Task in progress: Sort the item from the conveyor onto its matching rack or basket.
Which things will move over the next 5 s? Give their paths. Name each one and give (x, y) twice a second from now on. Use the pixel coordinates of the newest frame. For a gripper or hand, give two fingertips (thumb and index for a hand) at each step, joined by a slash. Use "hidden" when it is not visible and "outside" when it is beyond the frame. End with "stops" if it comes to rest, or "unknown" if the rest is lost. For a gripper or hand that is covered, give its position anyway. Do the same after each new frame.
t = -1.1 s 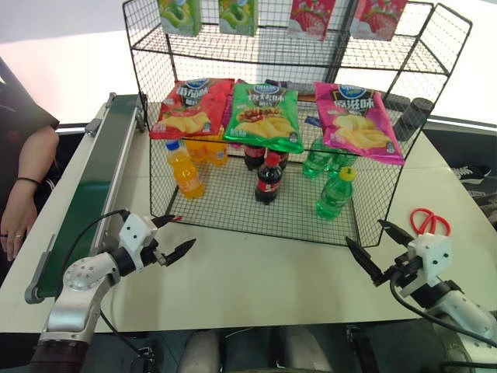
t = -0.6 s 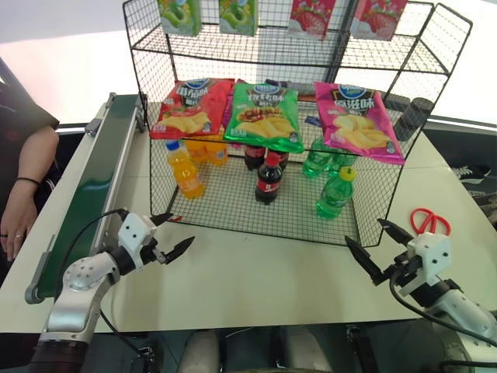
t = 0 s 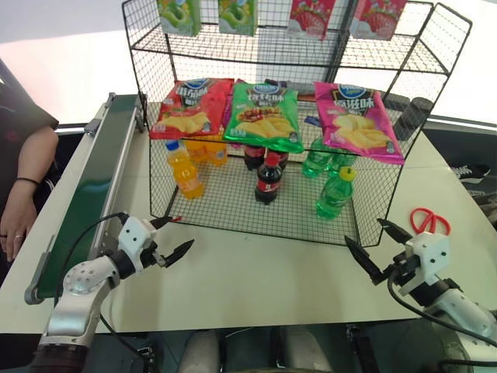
green soda bottle with yellow cap: (335, 194) (335, 194) (335, 194) (335, 194) (322, 203) (215, 154) (99, 81) (95, 78) (98, 93) (99, 110) (89, 131)
left gripper: (173, 217)/(195, 239) (173, 215)/(195, 238) (174, 211)/(196, 233) (175, 209)/(197, 231) (173, 214)/(196, 236) (155, 211)/(181, 228) (133, 207)/(162, 219) (83, 203)/(119, 203) (68, 206)/(105, 200) (56, 209)/(94, 198) (57, 210)/(94, 199)
right gripper: (344, 235)/(377, 218) (343, 232)/(375, 215) (339, 228)/(370, 212) (337, 228)/(368, 211) (333, 229)/(363, 211) (314, 228)/(343, 209) (291, 226)/(318, 206) (269, 230)/(293, 206) (259, 230)/(283, 206) (251, 231)/(274, 206) (250, 231)/(273, 207)
human hand: (28, 235)/(14, 260) outside (137, 179)/(154, 194) (332, 166)/(366, 169) (316, 193)/(329, 191) (200, 132)/(215, 132) (77, 53)/(92, 54) outside outside outside (19, 243)/(5, 268)

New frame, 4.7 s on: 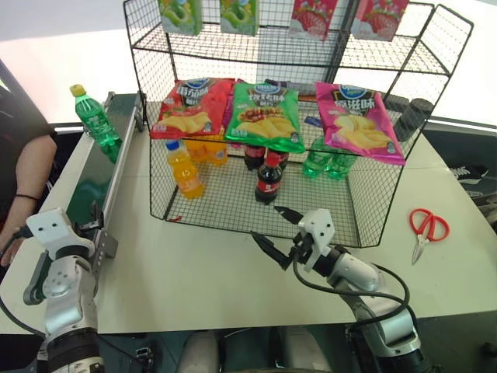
green soda bottle with yellow cap: (95, 117) (85, 141) (73, 169) (60, 191) (105, 188) (203, 198) (259, 215) (283, 207) (321, 204) (336, 196) (337, 194)
left gripper: (57, 211)/(95, 200) (57, 210)/(94, 198) (57, 209)/(94, 199) (54, 207)/(86, 198) (99, 196)/(131, 190) (196, 200)/(223, 213) (252, 210)/(269, 238) (255, 215)/(269, 247) (243, 213)/(258, 244) stops
right gripper: (250, 231)/(274, 206) (250, 232)/(273, 207) (248, 233)/(272, 208) (247, 235)/(270, 210) (252, 236)/(274, 209) (248, 233)/(269, 202) (246, 230)/(266, 204) (264, 215)/(288, 197) (304, 205)/(334, 197) (319, 192)/(349, 191) (317, 188)/(356, 190)

